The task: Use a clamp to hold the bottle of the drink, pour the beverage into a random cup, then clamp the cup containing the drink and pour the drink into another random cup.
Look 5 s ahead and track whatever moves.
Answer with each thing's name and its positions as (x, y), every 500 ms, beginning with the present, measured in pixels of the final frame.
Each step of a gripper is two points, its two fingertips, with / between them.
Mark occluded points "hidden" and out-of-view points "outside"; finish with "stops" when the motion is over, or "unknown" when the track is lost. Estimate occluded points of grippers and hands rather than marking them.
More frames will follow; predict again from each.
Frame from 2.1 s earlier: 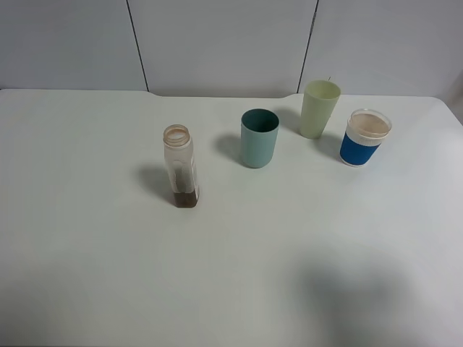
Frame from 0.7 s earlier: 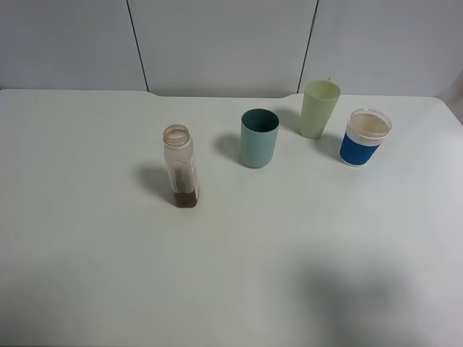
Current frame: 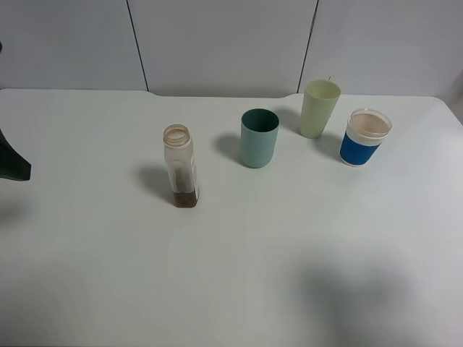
left gripper: (30, 166)/(30, 179) (80, 207)/(80, 221) (80, 208)/(102, 222) (79, 209)/(124, 223) (78, 210)/(146, 225) (102, 198)/(169, 211) (126, 186)/(191, 197) (146, 175)/(210, 184) (152, 167)/(216, 174) (154, 165)/(210, 170) (164, 166)/(201, 169)

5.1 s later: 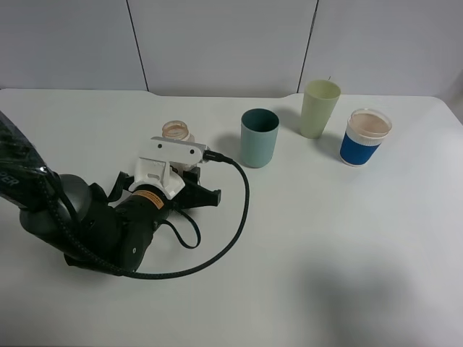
clear plastic drink bottle: (180, 164) (177, 157) (187, 117) (196, 79) (205, 65) (213, 83) (216, 83) (216, 77) (218, 71) (218, 67) (216, 64)
left gripper: (166, 166)/(198, 169) (162, 158)/(194, 167) (174, 108)/(203, 132) (182, 64)/(210, 97) (191, 45)/(216, 83) (203, 63)/(217, 101) (210, 63)/(216, 101) (213, 57)/(214, 95) (217, 51)/(214, 90) (219, 49)/(213, 87) (218, 47)/(211, 84)

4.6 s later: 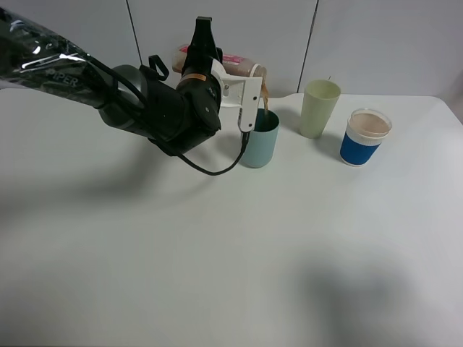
clear plastic drink bottle: (218, 67) (215, 63) (213, 60) (210, 57) (207, 52) (213, 47) (216, 42) (228, 38) (230, 43) (228, 57) (198, 68)
left gripper: (219, 48)/(213, 87) (217, 46)/(210, 83) (215, 43)/(207, 80) (212, 41)/(204, 77) (210, 37)/(200, 73) (217, 33)/(203, 68) (221, 29)/(205, 62) (234, 25)/(216, 57) (233, 28)/(218, 62) (226, 36)/(220, 76) (190, 47)/(201, 85)

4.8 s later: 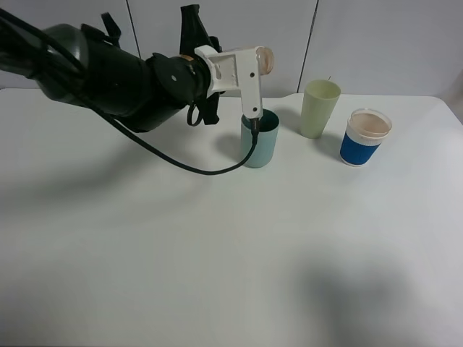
clear plastic drink bottle: (224, 66) (170, 69) (116, 73) (100, 99) (112, 122) (124, 136) (131, 141) (133, 144) stops
left gripper: (215, 39)/(219, 84) (164, 56)/(182, 87) (113, 74)/(144, 89) (97, 102)/(129, 114) (106, 123)/(136, 135) (117, 135)/(146, 146) (124, 140)/(152, 151) (125, 143)/(154, 154) (124, 143)/(155, 155) (113, 136)/(158, 156) outside

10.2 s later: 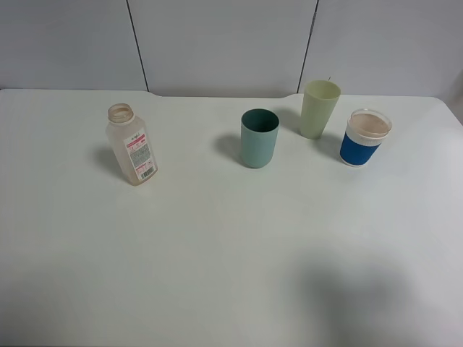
right gripper: outside outside outside (366, 82)/(367, 69) (320, 104)/(319, 93) (295, 140)/(294, 131) (281, 157)/(291, 144) (266, 168)/(291, 149) (255, 160)/(285, 140) (241, 148)/(272, 127) (237, 150)/(270, 125)

